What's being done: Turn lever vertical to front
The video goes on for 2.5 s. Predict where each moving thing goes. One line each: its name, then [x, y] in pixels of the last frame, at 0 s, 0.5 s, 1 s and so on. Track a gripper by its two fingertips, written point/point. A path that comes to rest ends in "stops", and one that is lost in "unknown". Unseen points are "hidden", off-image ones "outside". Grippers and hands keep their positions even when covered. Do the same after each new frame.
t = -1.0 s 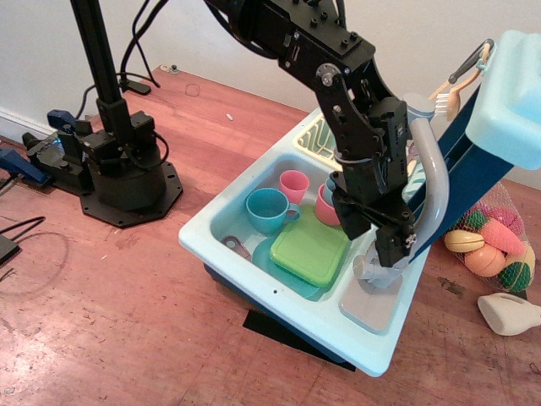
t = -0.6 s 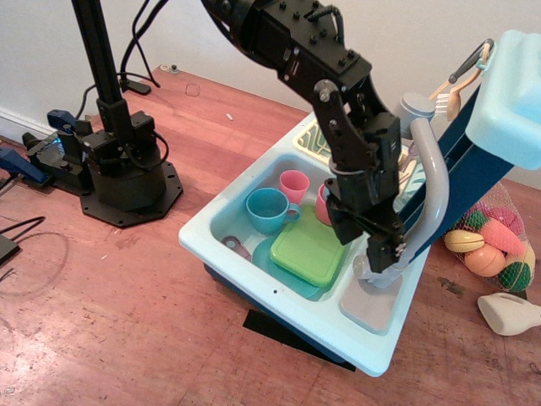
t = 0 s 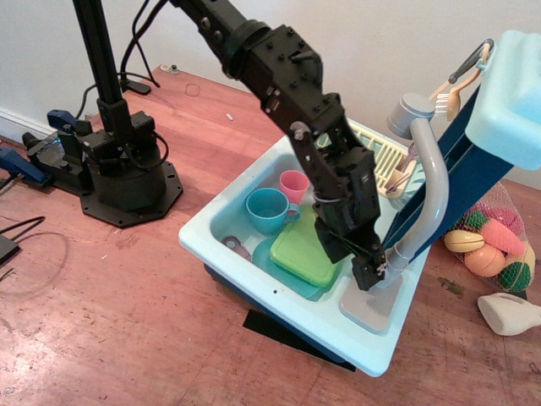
black robot gripper: [335, 261]/[364, 289] [317, 220]/[351, 231] [318, 212]/[355, 221] [322, 211]/[362, 222] stops

